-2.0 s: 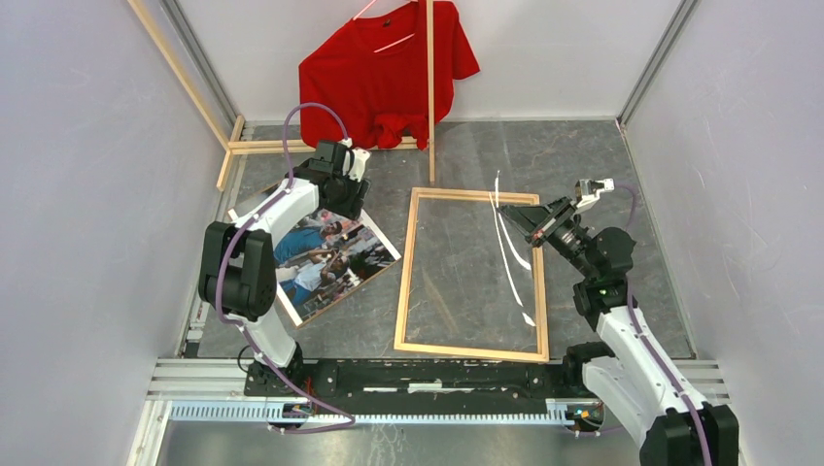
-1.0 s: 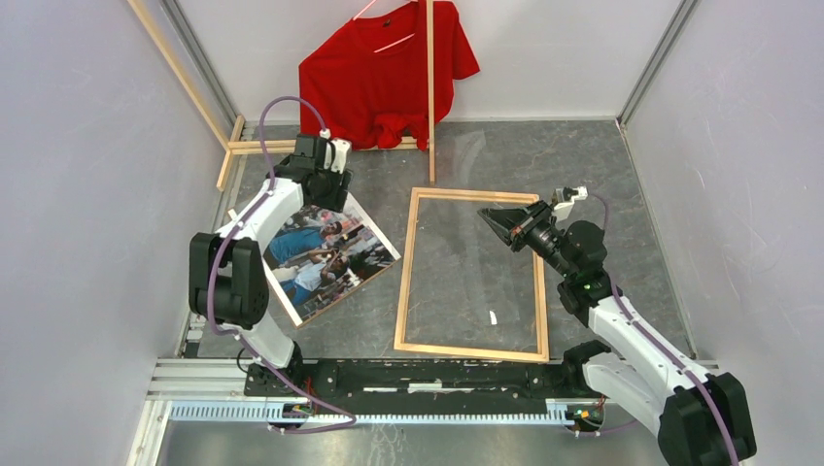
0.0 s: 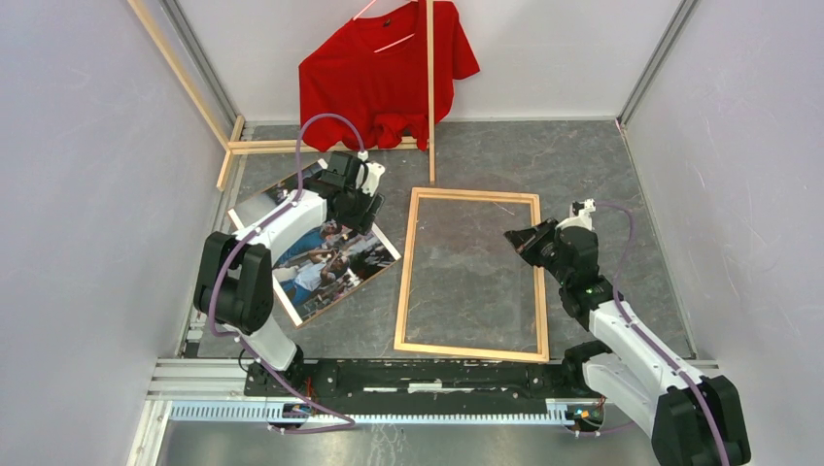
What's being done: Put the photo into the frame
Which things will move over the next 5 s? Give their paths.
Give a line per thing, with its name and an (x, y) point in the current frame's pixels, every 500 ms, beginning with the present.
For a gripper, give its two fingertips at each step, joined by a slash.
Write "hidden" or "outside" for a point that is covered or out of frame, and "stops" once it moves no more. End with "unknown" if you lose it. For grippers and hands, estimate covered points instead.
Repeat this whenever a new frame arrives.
robot's left gripper: (349, 217)/(369, 228) (349, 220)/(370, 230) (350, 221)/(370, 232) (350, 221)/(371, 232) (350, 221)/(370, 232) (351, 221)/(371, 232) (351, 221)/(372, 233) (353, 221)/(373, 233) (368, 227)/(387, 240) (372, 233)/(391, 246) (378, 236)/(396, 250)
robot's right gripper: (507, 233)/(507, 233) (513, 241)/(513, 241) (514, 241)/(514, 241) (514, 245)/(514, 245) (517, 245)/(517, 245) (519, 249)/(519, 249) (520, 251)/(520, 251) (520, 247)/(520, 247) (514, 242)/(514, 242) stops

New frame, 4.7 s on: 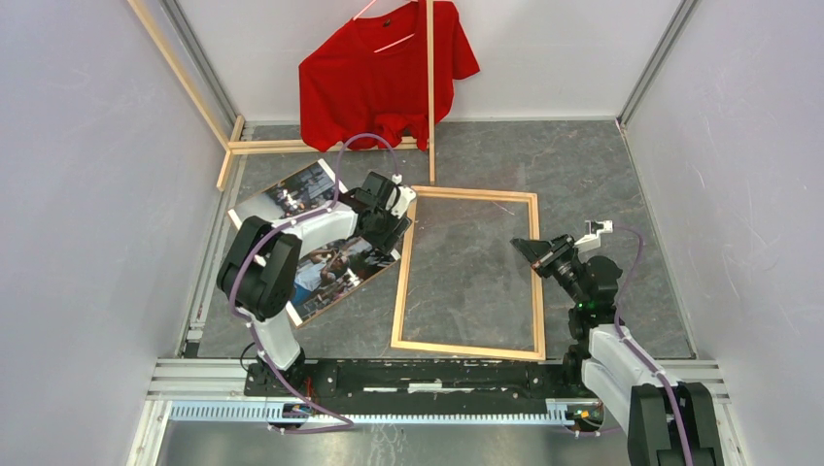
robot's right gripper: (512, 240)/(512, 240) (512, 241)/(512, 241) (515, 240)/(515, 240) (517, 248)/(517, 248) (516, 249)/(516, 249) (512, 241)/(512, 241) (507, 239)/(507, 239) (501, 236)/(501, 236) (496, 223)/(496, 223) stops

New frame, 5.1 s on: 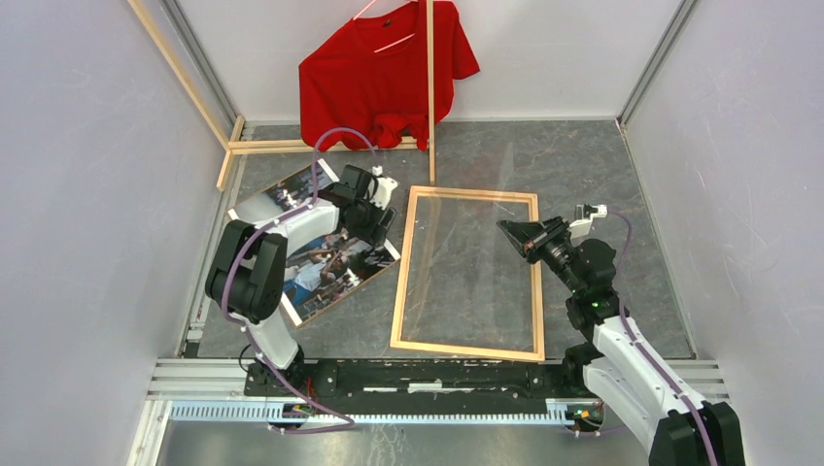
robot's left gripper: (365, 230)/(384, 241) (357, 225)/(376, 235) (353, 223)/(373, 234) (353, 224)/(373, 234) (355, 225)/(374, 236) (366, 231)/(385, 243) (376, 237)/(394, 251) (377, 236)/(394, 249) (366, 232)/(384, 244) (359, 229)/(378, 239) (340, 215)/(360, 222)
robot's right gripper: (498, 222)/(498, 222) (495, 216)/(495, 216) (493, 228)/(493, 228) (503, 234)/(503, 234) (513, 244)/(513, 244) (518, 249)/(518, 249) (512, 238)/(512, 238) (509, 232)/(509, 232) (510, 222)/(510, 222) (510, 218)/(510, 218) (497, 213)/(497, 213)

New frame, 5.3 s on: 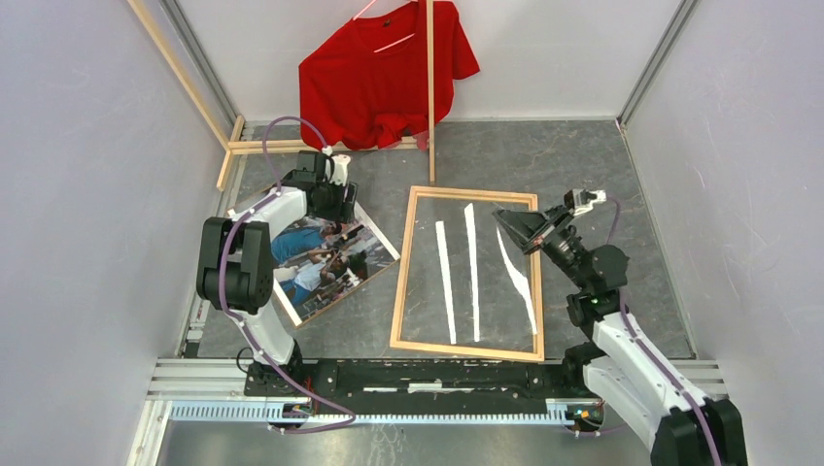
clear plastic sheet: (465, 255) (465, 264) (469, 269) stops
robot's left gripper: (333, 213)/(353, 218) (334, 215)/(355, 220) (343, 218)/(363, 225) (349, 220)/(369, 227) (355, 222)/(374, 229) (360, 225)/(380, 234) stops
robot's right gripper: (494, 210)/(494, 210) (490, 237)/(490, 237) (502, 249)/(502, 249) (506, 249)/(506, 249) (508, 250)/(508, 250) (509, 250)/(509, 250) (513, 253)/(513, 253) stops

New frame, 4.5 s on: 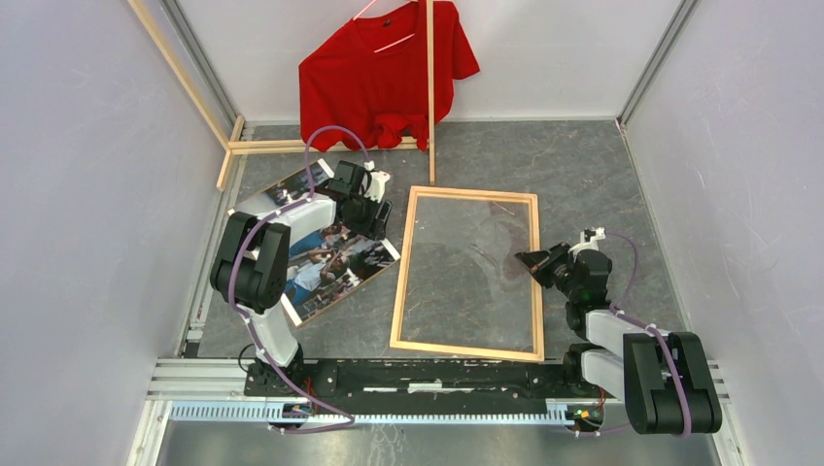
robot's left gripper: (366, 227)/(385, 236) (367, 227)/(386, 236) (369, 227)/(388, 237) (373, 228)/(391, 237) (381, 226)/(399, 238) stops
robot's right gripper: (516, 254)/(516, 254) (516, 255)/(516, 255) (519, 255)/(519, 255) (518, 254)/(518, 254) (517, 249)/(517, 249) (516, 250)/(516, 250) (513, 254)/(521, 261) (505, 254)/(525, 261) (503, 251)/(534, 257) (507, 240)/(538, 244) (519, 234)/(550, 243)

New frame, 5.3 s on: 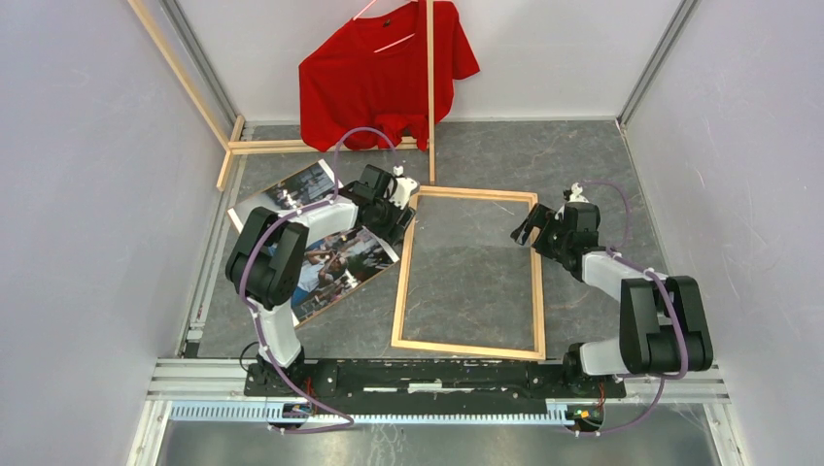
printed photo: (313, 239) (313, 239) (313, 239) (313, 239) (313, 239) (316, 244) (319, 248) (322, 252) stops
robot's left gripper: (386, 228)/(403, 240) (389, 220)/(407, 233) (342, 202)/(369, 219) (213, 248)/(250, 254) (198, 258)/(233, 263) (218, 237)/(249, 245) (225, 235)/(256, 243) (225, 233)/(257, 242) (235, 241)/(266, 251) (240, 237)/(270, 249) (242, 236)/(272, 248)
robot's right gripper: (513, 234)/(540, 246) (516, 219)/(541, 234) (498, 183)/(529, 192) (362, 213)/(391, 203) (359, 231)/(387, 222) (364, 254)/(391, 244) (359, 295)/(386, 283) (371, 248)/(400, 242) (362, 242)/(390, 237) (357, 249)/(385, 241) (357, 259)/(386, 246)

